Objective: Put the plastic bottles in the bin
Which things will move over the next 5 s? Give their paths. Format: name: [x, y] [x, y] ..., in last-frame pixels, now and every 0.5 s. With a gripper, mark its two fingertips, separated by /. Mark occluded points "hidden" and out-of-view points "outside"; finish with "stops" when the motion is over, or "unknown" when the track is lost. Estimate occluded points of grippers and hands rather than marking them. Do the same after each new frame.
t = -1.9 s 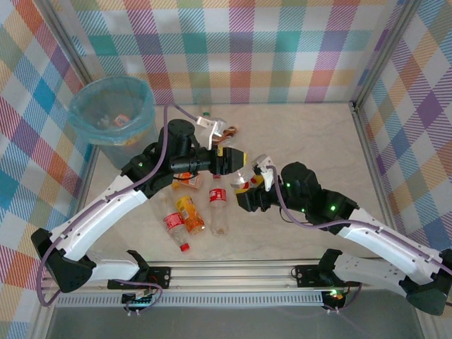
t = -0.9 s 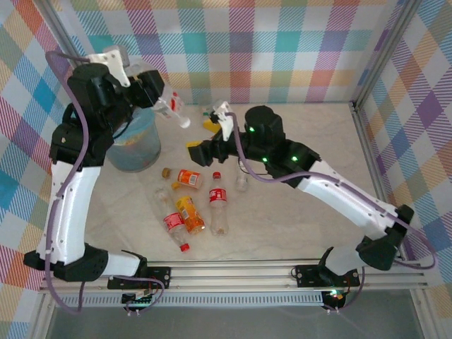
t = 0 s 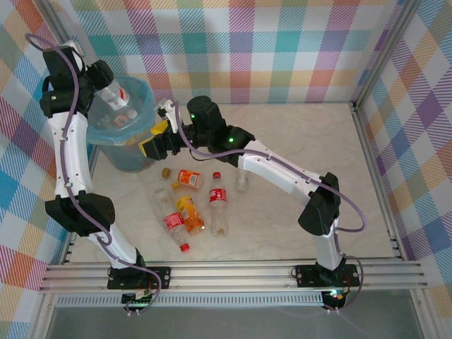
clear bottle with white cap: [114, 95] [121, 119] [123, 127] hidden hidden hidden hidden hidden hidden hidden hidden
red-label cola bottle: [218, 205] [218, 205] [218, 205] [218, 205] [218, 205] [218, 205] [218, 205] [218, 205] [218, 205] [218, 204] [220, 194]
robot's left gripper: [90, 76]/[104, 69] [107, 103]/[125, 97] [108, 108]/[129, 101] [104, 102]/[126, 94] [82, 89]/[108, 80] [138, 129]/[160, 129] [172, 183]/[190, 184] [178, 194]/[197, 193] [177, 195]/[197, 195] [177, 195]/[197, 194] [180, 177]/[200, 176]
robot's right gripper: [140, 146]/[152, 132] [141, 148]/[152, 135] [138, 150]/[149, 136] [139, 152]/[151, 139] [166, 160]/[180, 148] [202, 186]/[220, 177] [214, 204]/[233, 197] [213, 212]/[231, 207] [210, 213]/[228, 209] [213, 212]/[226, 210] [217, 203]/[229, 200]

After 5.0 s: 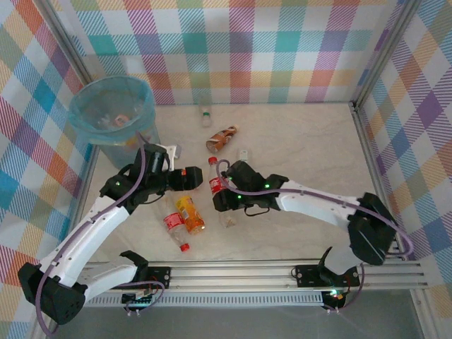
red-label cola bottle: [220, 194] [216, 188] [215, 188] [212, 187] [201, 177] [171, 149] [122, 113] [100, 110] [104, 125] [111, 131] [114, 134]
robot's left gripper: [181, 176]/[201, 175] [198, 158]/[214, 155] [199, 155]/[212, 152] [200, 153]/[207, 151] [185, 144]/[192, 142] [148, 108]/[158, 106] [81, 53]/[93, 50] [52, 72]/[62, 68] [81, 95]/[90, 92] [98, 110]/[106, 108] [102, 110]/[109, 109]
robot's right gripper: [217, 203]/[229, 200] [213, 198]/[223, 190] [213, 200]/[222, 192] [211, 201]/[220, 192] [202, 191]/[216, 177] [187, 159]/[205, 144] [158, 139]/[174, 125] [140, 148]/[153, 136] [145, 160]/[159, 150] [147, 163]/[161, 154] [147, 164]/[161, 154]

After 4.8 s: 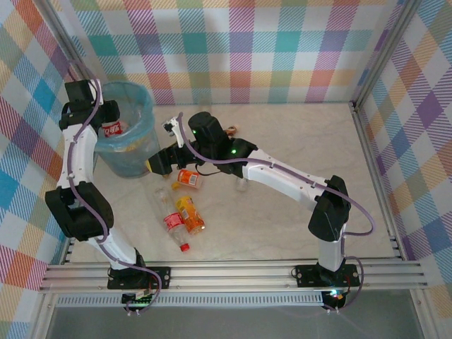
robot's left gripper: [99, 111]/[112, 109] [97, 106]/[103, 106] [102, 114]/[109, 113] [103, 119]/[116, 118] [90, 103]/[114, 100] [82, 92]/[110, 88] [103, 121]/[128, 120] [128, 157]/[148, 159] [132, 180]/[149, 175] [129, 188]/[146, 180] [129, 189]/[146, 180]
robot's right gripper: [147, 164]/[162, 154] [147, 164]/[161, 154] [148, 165]/[162, 155] [149, 167]/[163, 157] [158, 157]/[175, 146] [178, 149]/[197, 138] [192, 170]/[210, 162] [193, 188]/[210, 182] [190, 206]/[207, 200] [185, 216]/[202, 209] [186, 219]/[202, 212]

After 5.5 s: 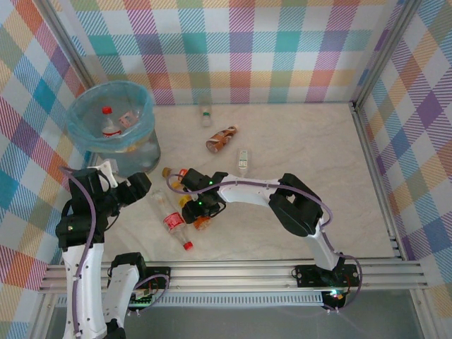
yellow-label juice bottle: [191, 208] [196, 201] [197, 179] [198, 170] [199, 168] [199, 166] [198, 166] [181, 153] [142, 116] [119, 108] [106, 107]
robot's left gripper: [130, 187]/[147, 178] [132, 173]/[147, 162] [160, 148]/[174, 139] [173, 135]/[187, 128] [162, 136]/[178, 127] [174, 137]/[183, 130] [176, 133]/[180, 130] [149, 121]/[154, 117] [99, 81]/[107, 77] [66, 65]/[75, 60] [81, 74]/[89, 70]
robot's right gripper: [189, 219]/[203, 213] [197, 214]/[210, 208] [200, 193]/[212, 184] [200, 186]/[211, 177] [199, 183]/[210, 174] [199, 182]/[210, 172] [197, 183]/[209, 171] [188, 172]/[208, 153] [182, 159]/[205, 140] [149, 148]/[171, 129] [150, 152]/[171, 134]

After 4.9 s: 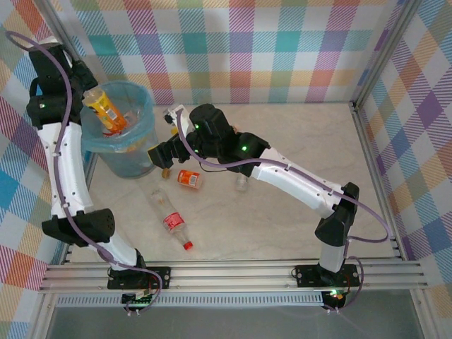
yellow-label juice bottle: [103, 107] [115, 105] [120, 126] [120, 132] stops
red-label cola bottle: [171, 218] [171, 218] [171, 218] [171, 218] [171, 218] [171, 218] [171, 218] [171, 218] [172, 216] [175, 212] [182, 192]
robot's left gripper: [71, 74]/[79, 70] [91, 73]/[98, 71] [109, 107]/[116, 105] [114, 115]/[121, 114] [112, 116]/[128, 114] [85, 89]/[110, 85] [122, 144]/[142, 138] [116, 180]/[136, 170] [112, 189]/[132, 178] [112, 192]/[132, 181] [131, 162]/[148, 152]
robot's right gripper: [150, 151]/[171, 134] [157, 158]/[177, 142] [163, 158]/[183, 142] [164, 157]/[185, 142] [164, 158]/[185, 143] [172, 152]/[193, 138] [171, 186]/[190, 175] [167, 216]/[185, 204] [164, 224]/[180, 213] [169, 222]/[181, 214] [175, 190]/[186, 181]

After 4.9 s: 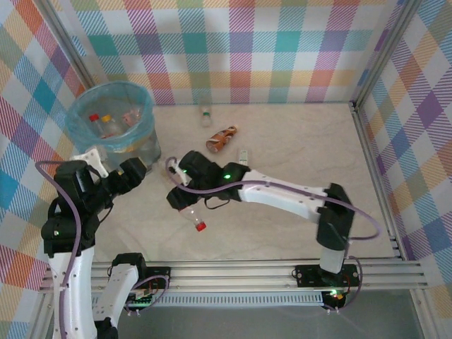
red-label cola bottle: [181, 197] [186, 172] [182, 175] [182, 181] [181, 182] [176, 178] [164, 161] [143, 131] [128, 112] [113, 93] [115, 100]
robot's left gripper: [122, 172]/[141, 161] [153, 155]/[166, 148] [165, 155]/[177, 150] [160, 152]/[174, 148] [159, 153]/[171, 149] [158, 153]/[169, 150] [134, 143]/[147, 137] [112, 91]/[129, 84] [69, 51]/[86, 41] [58, 46]/[75, 38] [99, 81]/[114, 78]
robot's right gripper: [172, 199]/[184, 190] [176, 180]/[187, 169] [174, 186]/[182, 174] [174, 192]/[182, 179] [174, 193]/[181, 181] [173, 194]/[181, 181] [168, 181]/[185, 159] [151, 133]/[174, 113] [152, 125]/[173, 111] [157, 126]/[177, 114] [160, 133]/[179, 123]

